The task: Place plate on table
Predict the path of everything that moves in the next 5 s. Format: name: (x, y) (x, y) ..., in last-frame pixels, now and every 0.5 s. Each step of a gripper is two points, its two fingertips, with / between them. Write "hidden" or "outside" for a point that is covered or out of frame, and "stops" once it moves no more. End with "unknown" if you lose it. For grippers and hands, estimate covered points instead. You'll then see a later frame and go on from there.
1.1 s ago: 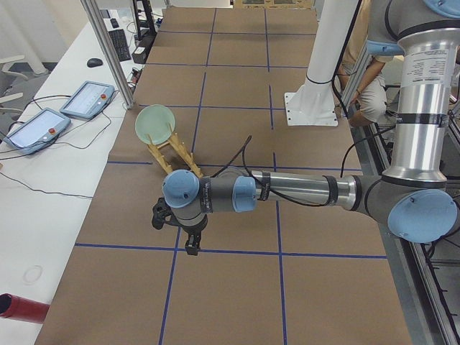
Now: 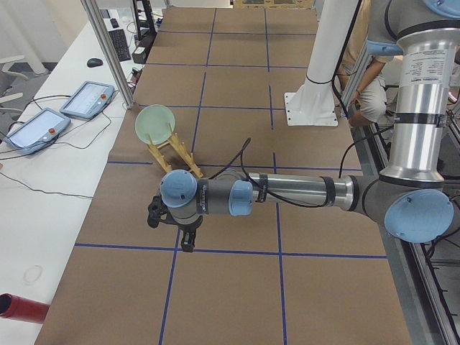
pale green plate: (155, 124) (155, 124) (155, 124) (155, 124) (155, 124) (155, 124) (156, 121) (157, 108) (158, 94) (174, 95) (204, 110)
black robot gripper: (187, 252)/(189, 241) (169, 196)/(169, 188) (159, 156)/(158, 149) (159, 137)/(157, 131) (158, 125)/(157, 121) (157, 124)/(156, 120) (158, 119)/(157, 116) (161, 102)/(160, 99) (164, 85)/(163, 82) (178, 84)/(177, 81) (202, 99)/(202, 96)

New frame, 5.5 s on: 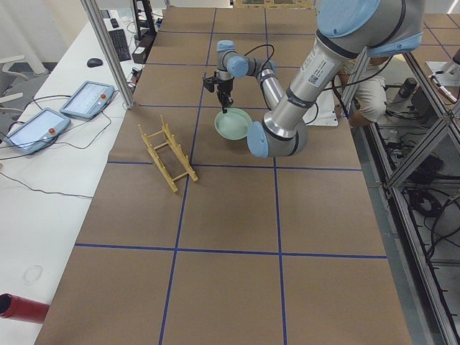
pale green plate: (233, 124) (235, 128) (238, 132) stops
black robot gripper: (225, 113)/(225, 110) (219, 112)/(220, 108) (213, 115)/(215, 109) (213, 161)/(215, 154) (213, 208)/(215, 199) (214, 252)/(215, 242) (216, 254)/(217, 244) (218, 257)/(219, 247) stops

